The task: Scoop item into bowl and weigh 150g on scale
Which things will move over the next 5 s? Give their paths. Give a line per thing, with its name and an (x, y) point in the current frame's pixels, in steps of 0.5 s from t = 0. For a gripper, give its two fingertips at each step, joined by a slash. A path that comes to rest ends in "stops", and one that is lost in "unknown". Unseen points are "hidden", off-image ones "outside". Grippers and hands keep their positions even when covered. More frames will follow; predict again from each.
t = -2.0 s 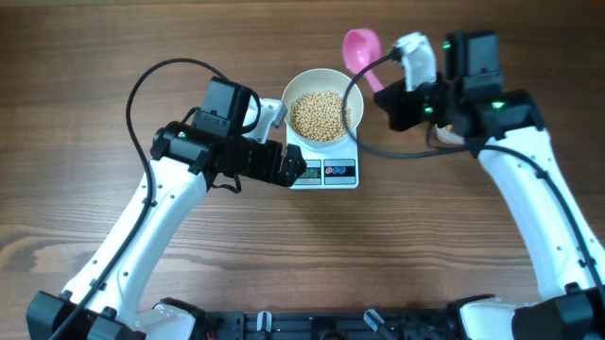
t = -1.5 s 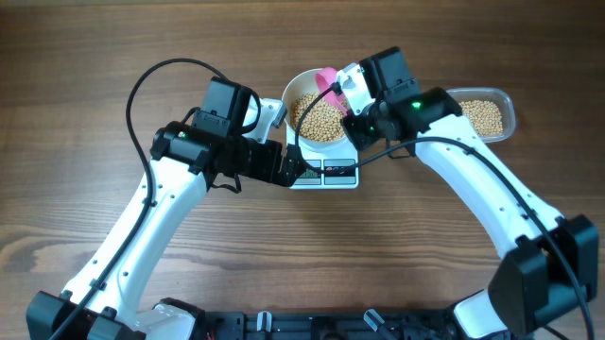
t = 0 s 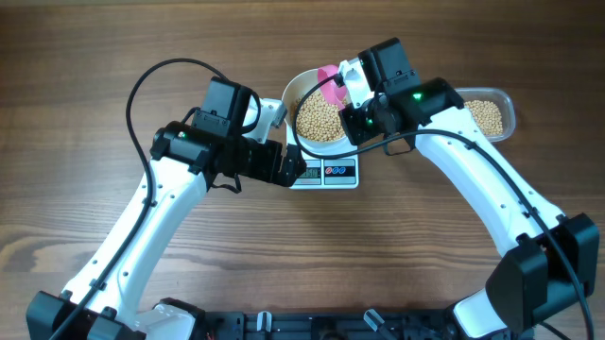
pink plastic scoop: (332, 89) (332, 99) (338, 94) (337, 99) (331, 104) (327, 101) (333, 97) (339, 93) stops
robot's right gripper: (349, 121)/(350, 120) (348, 119)/(348, 119) (357, 113)/(357, 113) (354, 117)/(354, 117) (345, 126)/(346, 126) (346, 120)/(347, 119) (346, 116)/(346, 116) (355, 111)/(355, 111) (358, 115)/(359, 115) stops

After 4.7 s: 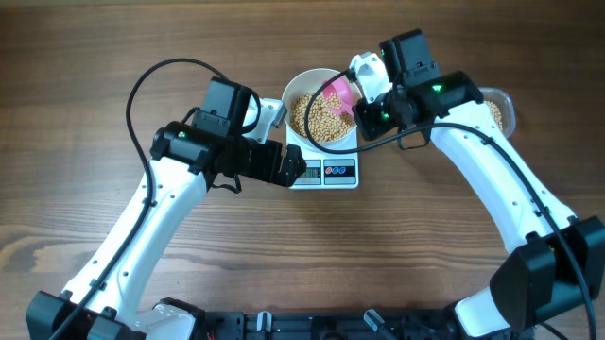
pink plastic scoop: (340, 96) (339, 92) (339, 90) (340, 89) (340, 88) (342, 84) (365, 70) (434, 53) (444, 42) (413, 44) (369, 53)
robot's right gripper: (358, 116)/(358, 116) (357, 112)/(357, 112) (359, 110)/(360, 110) (350, 114)/(350, 114) (360, 111)/(361, 111) (359, 107)/(359, 107) (380, 90)/(380, 90) (463, 76)/(463, 76) (457, 72)/(458, 72) (434, 74)/(434, 74) (393, 80)/(393, 80)

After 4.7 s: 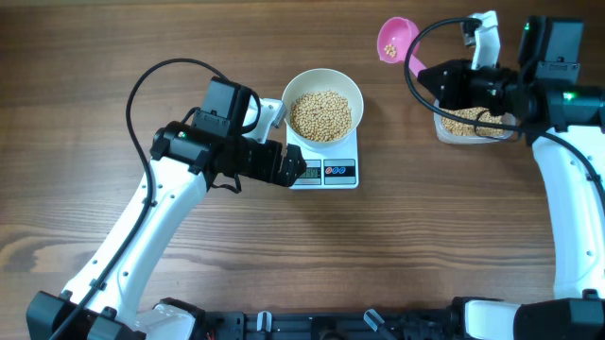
pink plastic scoop: (401, 45) (353, 58) (339, 72) (335, 81) (331, 90) (330, 91) (331, 90) (334, 87) (339, 84) stops
robot's right gripper: (420, 76)/(420, 76) (375, 87)/(375, 87) (360, 101)/(361, 101) (355, 109)/(356, 108) (354, 110)/(354, 110) (351, 112)/(352, 111) (353, 111)/(353, 110) (353, 110)/(354, 110) (362, 104)/(362, 104) (364, 106)/(365, 106) (361, 115)/(361, 115)

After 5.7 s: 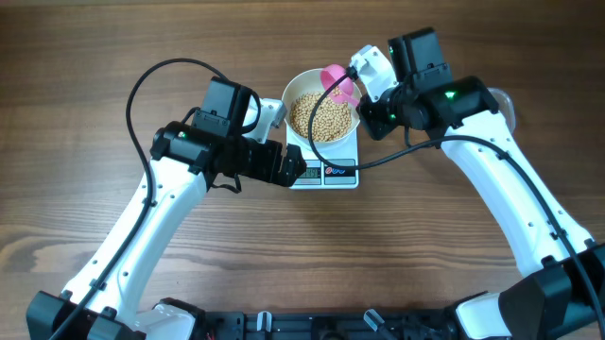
pink plastic scoop: (340, 87) (343, 89) (343, 89) (343, 89) (337, 94) (337, 94) (339, 94) (340, 94) (356, 80) (421, 60) (503, 73)
robot's right gripper: (362, 108)/(362, 107) (364, 109)/(365, 108) (364, 108)/(364, 108) (364, 108)/(364, 108) (359, 114)/(359, 114) (357, 115)/(358, 115) (360, 114)/(361, 113) (360, 114)/(361, 113) (371, 107)/(372, 107) (449, 79)/(449, 79) (525, 108)/(526, 108)

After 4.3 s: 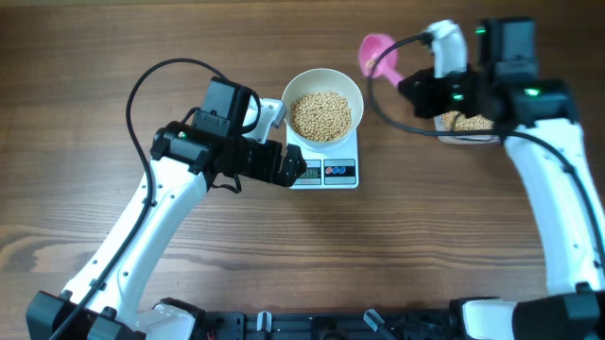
pink plastic scoop: (381, 60) (480, 60) (536, 93) (506, 99) (499, 101) (470, 119) (462, 125) stops
robot's right gripper: (406, 84)/(406, 84) (496, 92)/(496, 92) (540, 117)/(540, 117) (509, 121)/(509, 121) (502, 121)/(502, 121) (494, 115)/(506, 122) (503, 91)/(520, 100) (531, 23)/(581, 41) (537, 13)/(586, 34) (520, 62)/(570, 81) (490, 145)/(531, 176)

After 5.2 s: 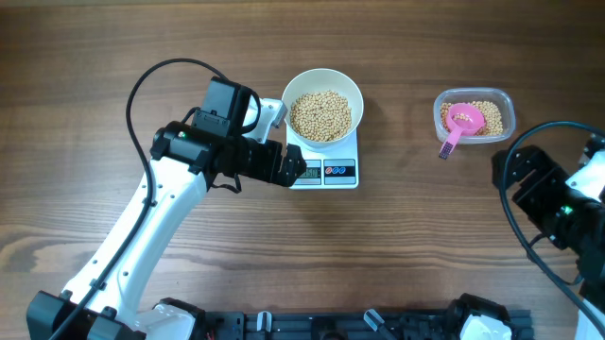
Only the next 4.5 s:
robot's right gripper: (496, 156)/(534, 195) (502, 148)/(544, 184) (477, 135)/(533, 142) (457, 165)/(515, 164) (449, 170)/(504, 169) (438, 174)/(491, 171) stops

